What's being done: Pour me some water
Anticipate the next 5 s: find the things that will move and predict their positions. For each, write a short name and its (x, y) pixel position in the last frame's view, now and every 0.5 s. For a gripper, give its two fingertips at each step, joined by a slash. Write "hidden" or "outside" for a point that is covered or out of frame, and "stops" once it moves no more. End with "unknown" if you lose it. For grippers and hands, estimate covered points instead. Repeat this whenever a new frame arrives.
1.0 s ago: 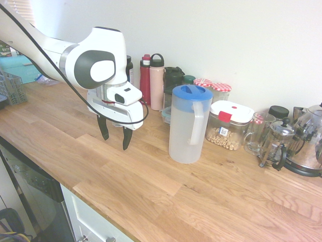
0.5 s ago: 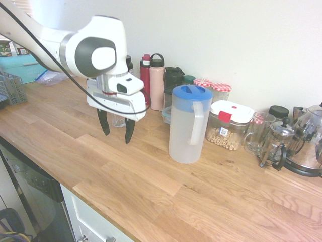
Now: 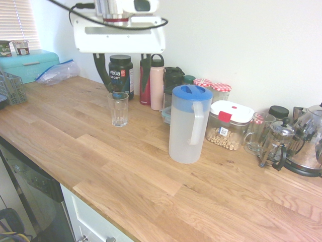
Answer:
translucent pitcher with blue lid: (189, 124) (189, 124) (189, 124) (189, 124) (189, 124) (190, 123) (184, 119) (172, 111) (159, 103) (147, 99) (135, 97)
gripper: (147, 88)/(116, 87) (192, 97)/(160, 96) (208, 111)/(178, 111) (208, 120)/(181, 118) (207, 122)/(182, 120) (201, 122)/(188, 121) (196, 121)/(192, 121) (194, 114)/(191, 114) (171, 88)/(167, 88) (157, 84)/(153, 85) (140, 78)/(137, 79)

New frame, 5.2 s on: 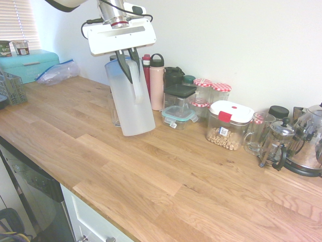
translucent pitcher with blue lid: (130, 96) (132, 99) (135, 105) (135, 106) (135, 107) (135, 108) (137, 96) (146, 92) (160, 105) (178, 118) (180, 129)
gripper: (138, 78)/(135, 79) (140, 80)/(137, 81) (141, 83)/(138, 84) (139, 82)/(137, 82) (139, 82)/(136, 83) (138, 83)/(135, 84) (137, 71)/(134, 72) (156, 71)/(152, 72) (161, 99)/(157, 99) (179, 115)/(175, 115) (179, 129)/(174, 129)

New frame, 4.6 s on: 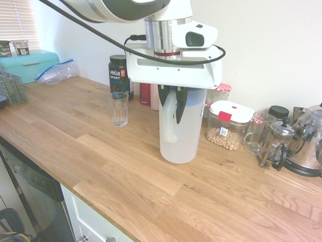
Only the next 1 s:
translucent pitcher with blue lid: (182, 120) (180, 132) (186, 142)
gripper: (178, 118)/(174, 118) (179, 130)/(175, 130) (190, 145)/(185, 144)

